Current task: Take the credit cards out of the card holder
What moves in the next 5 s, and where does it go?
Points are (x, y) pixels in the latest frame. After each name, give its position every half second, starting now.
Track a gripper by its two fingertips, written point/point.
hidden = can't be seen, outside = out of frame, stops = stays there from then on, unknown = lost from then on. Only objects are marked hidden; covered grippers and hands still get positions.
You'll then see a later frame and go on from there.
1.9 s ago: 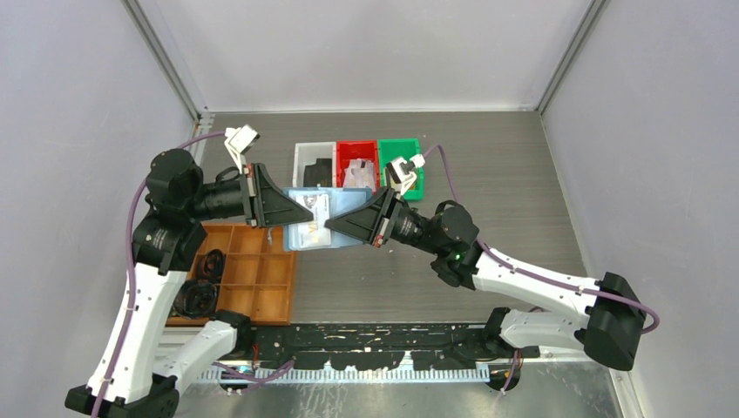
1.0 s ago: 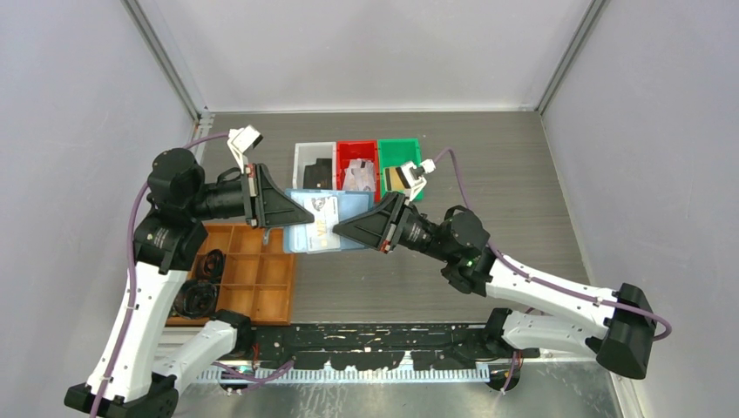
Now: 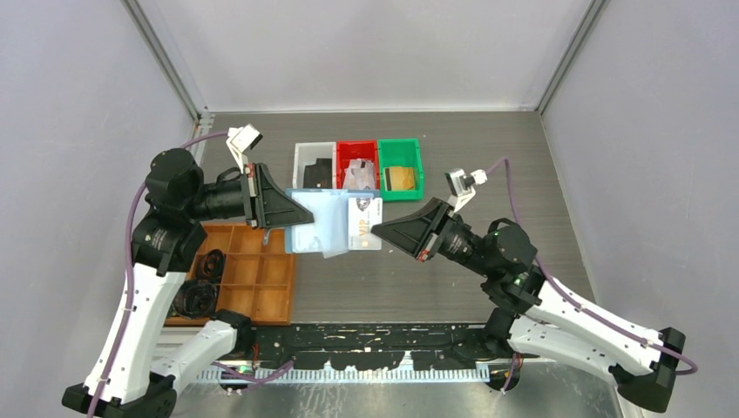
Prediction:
blue card holder: (331, 222) (330, 221) (324, 237) (316, 247) (316, 247) (319, 248) (316, 256) (314, 257) (318, 257) (326, 253) (330, 249)
first white printed card: (365, 223) (374, 200) (385, 141) (361, 169) (360, 176) stops
robot's left gripper: (314, 215)/(314, 215) (313, 215)/(313, 216) (305, 232)/(305, 234) (298, 241)/(299, 244) (299, 240)/(300, 243) (301, 242)/(301, 244) (302, 251)/(303, 254) (301, 250)/(301, 253) (299, 248)/(302, 258) (291, 253)/(294, 262) (292, 251)/(293, 254)
robot's right gripper: (370, 226)/(370, 226) (379, 205)/(380, 205) (390, 136)/(391, 136) (361, 163)/(361, 163) (353, 170)/(358, 172) (348, 135)/(372, 139) (325, 196)/(330, 187) (316, 256)/(318, 246) (326, 247)/(327, 246) (335, 240)/(335, 240) (335, 240)/(335, 240)

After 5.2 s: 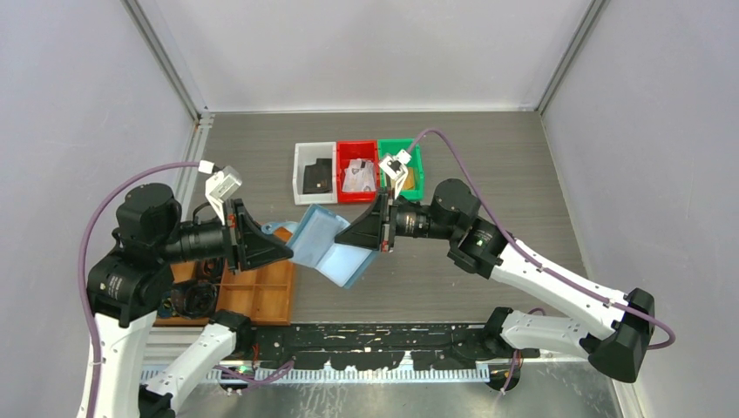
blue card holder: (331, 246) (327, 244) (327, 246) (328, 249) (326, 248) (325, 247) (324, 248) (322, 247) (311, 238) (301, 232) (301, 231)
robot's left gripper: (294, 246)/(294, 248) (296, 229)/(298, 231) (301, 234)/(302, 237) (298, 233)/(299, 235) (293, 227)/(296, 231) (294, 226)/(297, 230) (297, 233)/(298, 234) (298, 234)/(299, 235) (285, 222)/(286, 224) stops
robot's right gripper: (335, 238)/(336, 237) (333, 240)/(333, 239) (332, 239)/(332, 238) (335, 240)/(335, 239) (334, 241)/(334, 240) (331, 243)/(332, 242) (331, 242)/(331, 241) (332, 242)/(332, 241) (321, 238)/(326, 227) (298, 235)/(306, 226) (300, 220)/(306, 218)

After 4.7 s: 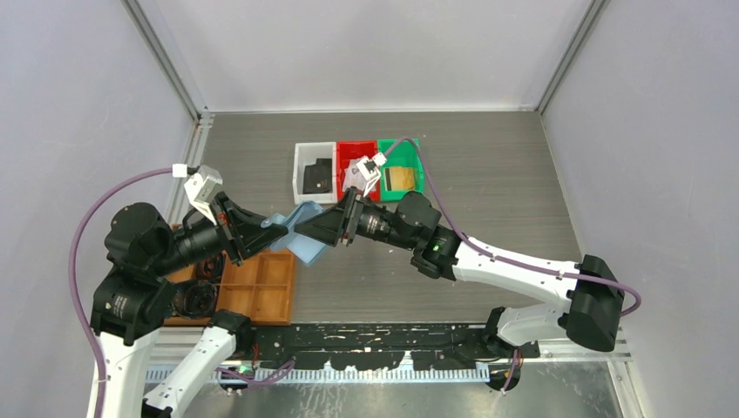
blue card holder: (298, 233) (303, 232) (306, 233) (309, 235) (308, 236) (308, 220) (303, 215) (306, 215) (305, 212) (310, 219) (313, 218)
second white printed card: hidden hidden hidden (297, 229) (295, 229) (293, 212) (290, 209) (295, 210) (298, 208) (306, 216) (312, 221)
white card with dark stripe: hidden hidden hidden (324, 249) (324, 249) (326, 231) (322, 224) (323, 226) (323, 224) (327, 234) (329, 233)
robot's left gripper: (288, 224)/(289, 226) (284, 218)/(286, 219) (283, 216)/(284, 217) (284, 218)/(290, 223) (298, 228)/(299, 229) (296, 213)/(297, 214) (295, 210)/(296, 211) (301, 211)/(302, 212) (302, 208)/(303, 208) (306, 213)/(307, 213) (307, 214)/(307, 214)
robot's right gripper: (295, 227)/(303, 222) (306, 227)/(314, 221) (316, 230)/(319, 227) (321, 231)/(322, 231) (324, 237)/(329, 230) (360, 210)/(365, 202) (307, 228)/(313, 227) (304, 225)/(307, 224) (305, 221)/(305, 221) (312, 226)/(312, 226) (319, 231)/(319, 230)

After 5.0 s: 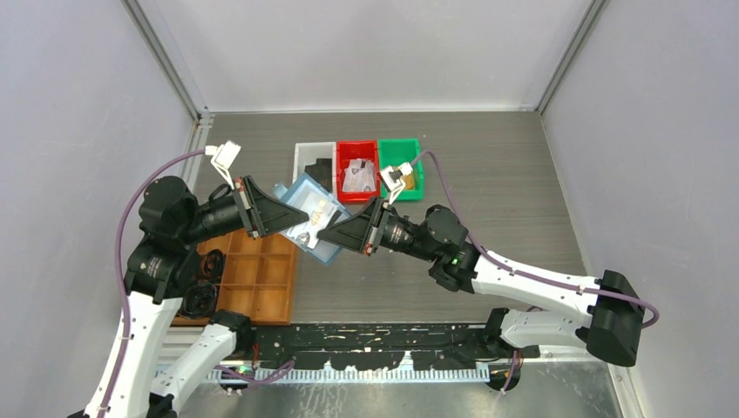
blue card holder: (313, 218) (312, 220) (311, 218) (309, 218) (306, 222) (304, 223) (303, 220) (299, 207) (300, 196) (302, 219) (307, 258)
second white printed card: (313, 222) (313, 222) (353, 208) (378, 173) (362, 171) stops
white card with dark stripe: (329, 233) (328, 236) (327, 234) (324, 232) (319, 236) (318, 236) (317, 233) (315, 219) (319, 207) (319, 223) (324, 244)
robot's left gripper: (307, 214)/(307, 214) (305, 212)/(306, 212) (302, 210)/(303, 211) (295, 213)/(296, 214) (294, 218)/(295, 220) (292, 220)/(294, 221) (291, 219)/(292, 221) (284, 198)/(285, 199) (287, 191)/(288, 191) (279, 199)/(289, 203) (286, 217)/(293, 233)
robot's right gripper: (318, 231)/(319, 230) (313, 223)/(313, 223) (351, 233)/(351, 233) (372, 167)/(373, 167) (357, 168)/(358, 168) (354, 178)/(361, 178) (343, 155)/(365, 155) (357, 196)/(364, 195) (314, 224)/(314, 215) (317, 214)/(318, 213) (323, 253)/(324, 251)

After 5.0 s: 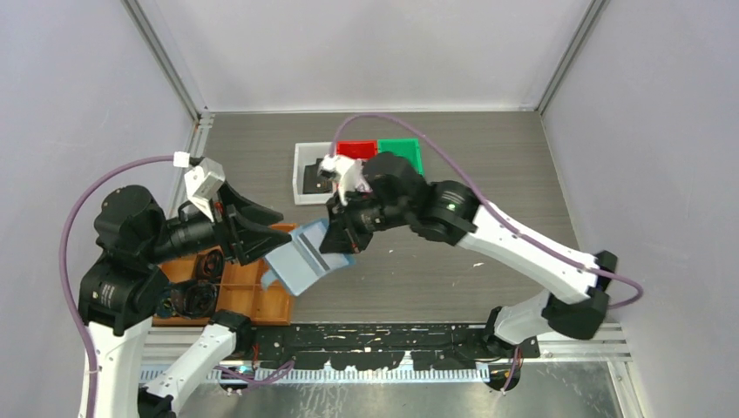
blue card holder: (307, 257) (303, 271) (299, 285) (300, 271) (306, 244) (314, 245) (321, 258) (325, 262) (324, 252) (323, 244) (323, 240)
white card with dark stripe: (324, 244) (319, 258) (314, 272) (311, 254) (312, 222) (310, 224) (308, 242) (306, 249) (304, 243) stops
robot's left gripper: (285, 215)/(293, 232) (295, 249)/(298, 265) (299, 260)/(299, 274) (302, 259)/(302, 260) (304, 214)/(305, 215) (303, 219)/(309, 228) (309, 252)/(309, 259) (308, 262)/(308, 264) (310, 245)/(310, 247) (314, 250)/(314, 252) (312, 243)/(313, 244)
robot's right gripper: (322, 249)/(324, 247) (318, 277)/(319, 274) (309, 279)/(309, 277) (309, 277)/(313, 262) (322, 232)/(322, 224) (318, 225)/(318, 224) (321, 250)/(321, 249) (306, 255)/(311, 245) (334, 252)/(335, 249) (333, 249)/(333, 248) (340, 221)/(356, 209)

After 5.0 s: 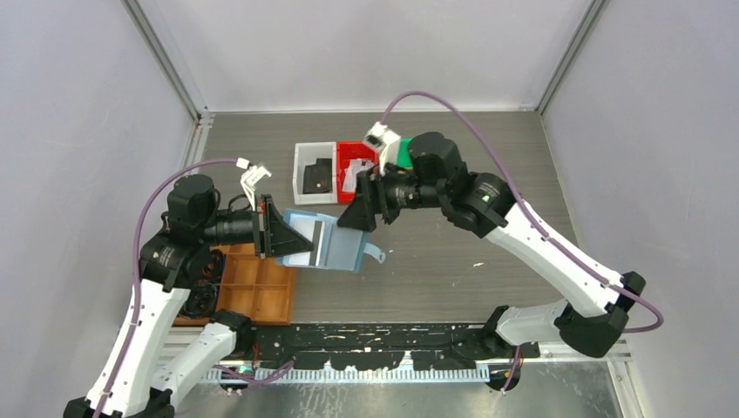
blue card holder: (323, 240) (318, 229) (317, 228) (316, 228) (320, 233) (324, 235) (323, 227) (320, 223) (312, 221) (309, 232) (309, 246)
white card with dark stripe: (305, 240) (300, 230) (300, 230) (300, 229) (305, 234) (309, 235) (323, 230) (322, 225) (352, 196) (367, 163) (361, 171)
robot's left gripper: (313, 243)/(313, 244) (309, 231)/(310, 232) (311, 232)/(312, 233) (313, 231)/(313, 232) (313, 236)/(313, 236) (317, 235)/(317, 236) (316, 228)/(316, 228) (315, 224)/(315, 224) (305, 216)/(307, 217) (305, 234)/(306, 235) (305, 250)/(306, 252)
robot's right gripper: (339, 223)/(355, 211) (334, 210)/(341, 208) (315, 224)/(322, 224) (313, 226)/(317, 226) (318, 229)/(318, 229) (324, 231)/(324, 230) (335, 227)/(335, 227) (324, 230)/(325, 230) (357, 214)/(357, 214) (367, 166)/(368, 166) (359, 170)/(362, 170)

